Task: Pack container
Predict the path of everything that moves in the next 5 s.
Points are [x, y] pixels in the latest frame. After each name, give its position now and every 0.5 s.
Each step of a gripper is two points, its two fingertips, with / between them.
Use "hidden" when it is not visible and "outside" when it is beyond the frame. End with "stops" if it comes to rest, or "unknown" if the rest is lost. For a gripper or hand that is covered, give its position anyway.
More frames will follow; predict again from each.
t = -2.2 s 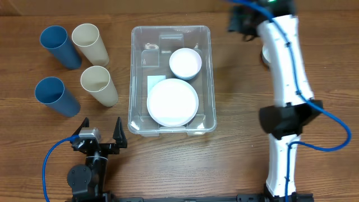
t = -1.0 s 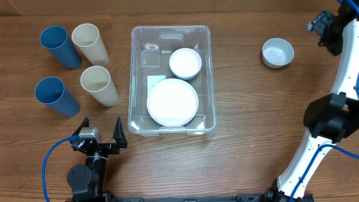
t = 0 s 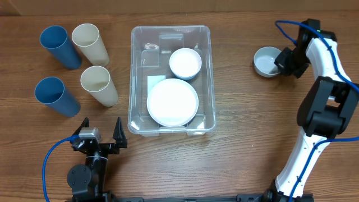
pale grey-blue bowl: [269, 62] [274, 13] [227, 22] [198, 40] [183, 56] [186, 62] stops
robot's left gripper: [89, 119]/[118, 118] [89, 119]/[118, 118] [89, 119]/[118, 118] [89, 119]/[118, 118] [89, 119]/[118, 118] [89, 119]/[118, 118] [89, 119]/[118, 118] [99, 112]/[128, 119] [75, 94]/[108, 88] [97, 87]/[122, 81] [109, 86]/[111, 86]
robot's right gripper: [280, 72]/[281, 72] [289, 21]/[289, 21] [209, 37]/[209, 37] [205, 53]/[205, 53] [191, 52]/[208, 51] [191, 46]/[212, 44] [309, 6]/[338, 25] [335, 9]/outside stops

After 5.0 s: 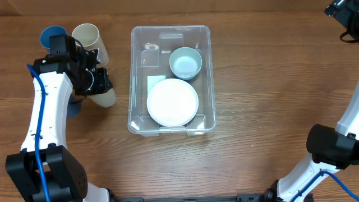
cream cup: [98, 88] [107, 80] hidden hidden hidden [151, 51] [146, 45] stops
robot's left gripper: [109, 86]/[111, 86] [113, 77]/[113, 77] [99, 58]/[99, 58] [148, 19]/[148, 19] [162, 42]/[162, 42] [160, 48]/[160, 48] [143, 40]/[162, 44] [136, 23]/[165, 28] [76, 23]/[107, 15] [96, 41]/[107, 39] [99, 39]/[99, 39]

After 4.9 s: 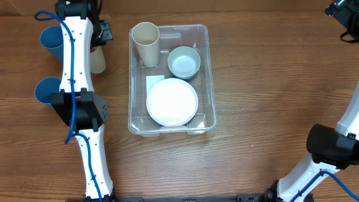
cream cup: [89, 50] [77, 19] hidden [144, 33] [144, 39] [144, 39] [144, 39] [144, 39] hidden [144, 39] [144, 39]
robot's left gripper: [101, 43]/[101, 43] [104, 8]/[105, 8] [155, 20]/[155, 20] [154, 25]/[157, 26] [130, 15]/[154, 21] [42, 10]/[76, 5] [75, 40]/[75, 40] [74, 18]/[74, 18] [167, 56]/[167, 56] [164, 62]/[164, 62] [158, 73]/[158, 73]

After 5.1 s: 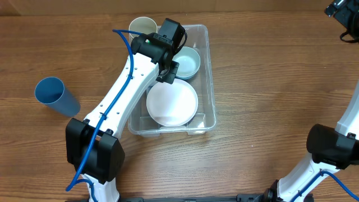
blue cup: [57, 97] [57, 97] [57, 97] [57, 97] [57, 93] [62, 72] hidden hidden [147, 61] stops
robot's left gripper: [159, 73]/[159, 73] [150, 69]/[165, 75] [126, 43]/[149, 48] [44, 78]/[64, 69] [74, 92]/[75, 92] [77, 57]/[77, 57] [150, 48]/[150, 49] [158, 58]/[158, 58] [147, 54]/[168, 62] [134, 48]/[161, 56] [127, 80]/[163, 80]

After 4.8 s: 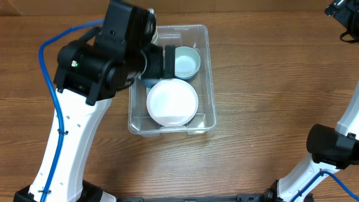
robot's left gripper: [136, 61]/[172, 62] [119, 78]/[156, 83] [47, 87]/[99, 97] [92, 106]/[125, 111] [99, 118]/[128, 119] [97, 119]/[126, 118] stops
robot's right gripper: [335, 9]/outside [335, 9]/outside [335, 9]/outside [335, 9]/outside [335, 9]/outside [335, 9]/outside [308, 5]/[338, 25] outside/[344, 13] [275, 62]/[306, 67] [258, 106]/[285, 108] [254, 114]/[281, 115]

